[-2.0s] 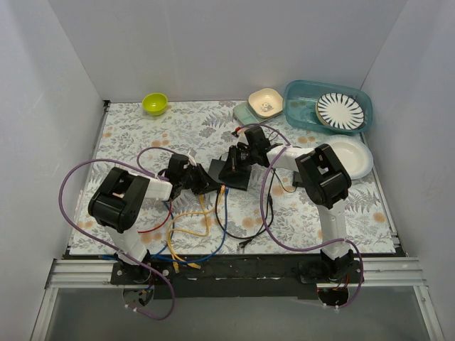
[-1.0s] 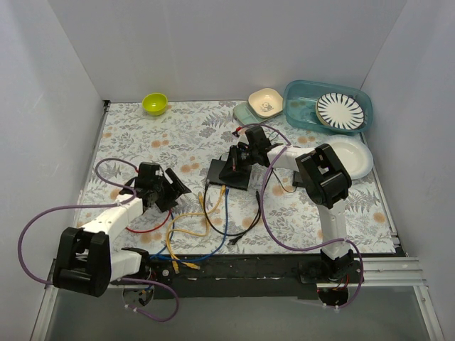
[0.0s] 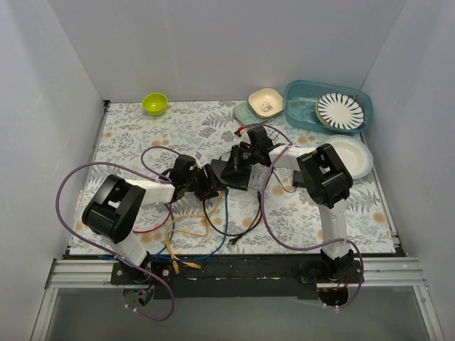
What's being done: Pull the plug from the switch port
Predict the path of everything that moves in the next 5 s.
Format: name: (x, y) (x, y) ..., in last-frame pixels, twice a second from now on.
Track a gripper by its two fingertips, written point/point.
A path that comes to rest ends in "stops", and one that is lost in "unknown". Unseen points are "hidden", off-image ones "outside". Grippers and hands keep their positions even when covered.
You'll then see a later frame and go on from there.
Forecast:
yellow ethernet cable: (193, 227) (193, 227) (193, 227) (193, 227) (193, 228) (193, 233) (182, 233) stops
robot's left gripper: (218, 194)/(226, 188) (216, 187)/(224, 182) (219, 187)/(225, 183) (220, 188)/(223, 186) (222, 188)/(224, 187) (220, 194)/(222, 193) (190, 198)/(193, 196) (187, 187)/(199, 175) (219, 200)/(228, 194) (225, 192)/(233, 187) (223, 190)/(228, 186)

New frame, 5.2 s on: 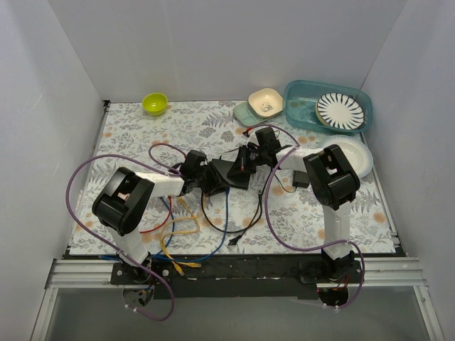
black ethernet cable: (231, 211) (231, 211) (231, 211) (221, 208) (213, 204) stops
yellow ethernet cable: (180, 232) (180, 232) (180, 232) (176, 229) (173, 225) stops
blue ethernet cable: (200, 234) (200, 234) (200, 238) (192, 235) (185, 228) stops
robot's left gripper: (223, 189)/(228, 185) (225, 189)/(228, 186) (223, 193)/(226, 191) (197, 200)/(199, 198) (162, 188)/(172, 177) (185, 175)/(193, 164) (205, 184)/(212, 176) (209, 196)/(218, 189) (218, 184)/(227, 176) (207, 166)/(216, 159) (202, 175)/(211, 168)
robot's right gripper: (229, 175)/(229, 175) (229, 174)/(229, 175) (229, 174)/(229, 174) (229, 172)/(229, 172) (237, 169)/(237, 169) (254, 169)/(256, 170) (250, 145)/(251, 145) (245, 169)/(246, 169) (244, 189)/(244, 189) (230, 193)/(230, 193) (251, 154)/(251, 154)

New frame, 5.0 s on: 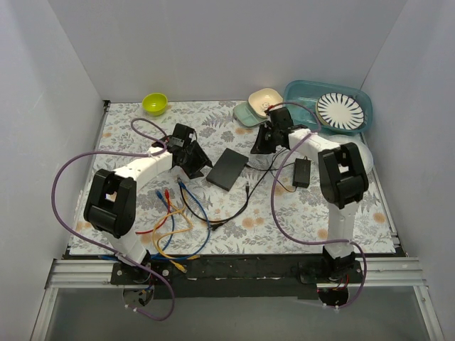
black network switch: (227, 169) (229, 170) (230, 172) (228, 173) (223, 174) (223, 177) (223, 177) (222, 176) (220, 175) stops
robot's left gripper: (202, 174)/(211, 166) (200, 194)/(209, 187) (195, 185)/(204, 178) (202, 150)/(210, 143) (201, 165)/(208, 158) (188, 155)/(195, 147) (217, 180)/(222, 175) (217, 183)/(222, 178) (218, 184)/(222, 179) (217, 186)/(222, 181) (218, 196)/(221, 194)
robot's right gripper: (251, 152)/(252, 152) (248, 176)/(248, 176) (247, 190)/(249, 190) (251, 185)/(253, 185) (243, 172)/(245, 172) (248, 168)/(258, 167) (238, 186)/(247, 182) (239, 187)/(247, 183) (235, 183)/(243, 180) (234, 183)/(239, 181) (237, 183)/(237, 183)

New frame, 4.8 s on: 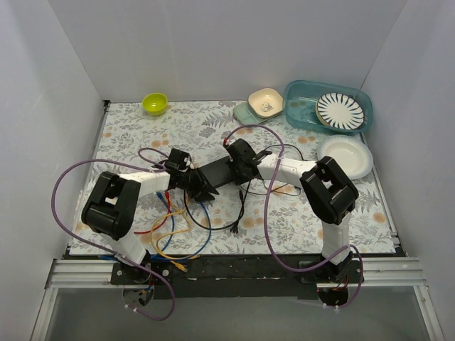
black network switch: (217, 173) (223, 173) (226, 175) (226, 178) (223, 167) stops
black ethernet cable: (214, 209) (214, 209) (214, 209) (214, 211) (214, 222) stops
black power adapter with cord: (301, 173) (301, 173) (301, 173) (301, 173) (301, 175) (301, 175) (301, 175) (301, 175) (303, 175) (299, 178) (250, 201)
robot's left gripper: (215, 198)/(219, 193) (228, 193)/(229, 192) (232, 191)/(233, 190) (233, 191)/(234, 190) (227, 183)/(228, 182) (220, 180)/(221, 178) (201, 170)/(217, 152) (213, 173)/(228, 157) (203, 185)/(220, 170) (201, 188)/(219, 174) (197, 194)/(214, 179)
robot's right gripper: (237, 181)/(237, 181) (237, 184)/(237, 184) (238, 188)/(238, 188) (240, 192)/(240, 192) (238, 221)/(238, 221) (255, 193)/(255, 193) (258, 182)/(276, 182) (277, 155)/(298, 160) (292, 170)/(315, 172) (286, 182)/(304, 184) (242, 213)/(257, 208)

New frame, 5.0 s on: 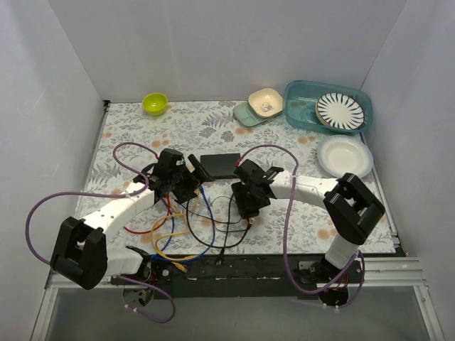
black network switch: (220, 166) (211, 163) (208, 163) (208, 163) (208, 163) (208, 163) (208, 163) (208, 163) (213, 170) (222, 189) (227, 203)
black ethernet cable: (216, 222) (208, 218) (205, 217) (205, 217) (172, 216) (106, 217) (98, 217) (96, 217) stops
yellow ethernet cable: (175, 227) (169, 227) (168, 227) (168, 227) (148, 229) (92, 237) (87, 238) stops
yellow ethernet cable: (173, 236) (171, 235) (170, 235) (170, 235) (150, 236) (94, 242) (89, 243) stops
blue ethernet cable: (190, 229) (181, 228) (179, 227) (179, 227) (153, 229) (98, 234) (92, 234) stops
blue ethernet cable: (151, 236) (151, 236) (151, 236) (151, 236) (138, 235) (90, 237) (85, 237) stops
red ethernet cable: (146, 213) (146, 213) (146, 213) (146, 213) (135, 216) (88, 230) (83, 232) stops
black power adapter with cord: (247, 202) (229, 213) (225, 215) (224, 217) (180, 212) (125, 212) (119, 212) hidden hidden hidden hidden
robot's left gripper: (196, 194)/(213, 178) (185, 183)/(201, 165) (226, 190)/(233, 185) (249, 226)/(254, 225) (206, 211)/(210, 207) (136, 207)/(137, 202) (171, 167)/(176, 160) (176, 166)/(179, 161) (194, 164)/(195, 162) (201, 183)/(202, 182) (204, 202)/(206, 200)
robot's right gripper: (239, 213)/(254, 209) (211, 223)/(230, 214) (250, 179)/(272, 176) (259, 185)/(281, 184) (267, 187)/(288, 186) (268, 188)/(289, 187) (258, 186)/(278, 185) (242, 170)/(253, 172) (236, 161)/(239, 163) (244, 178)/(246, 179) (250, 201)/(253, 201)

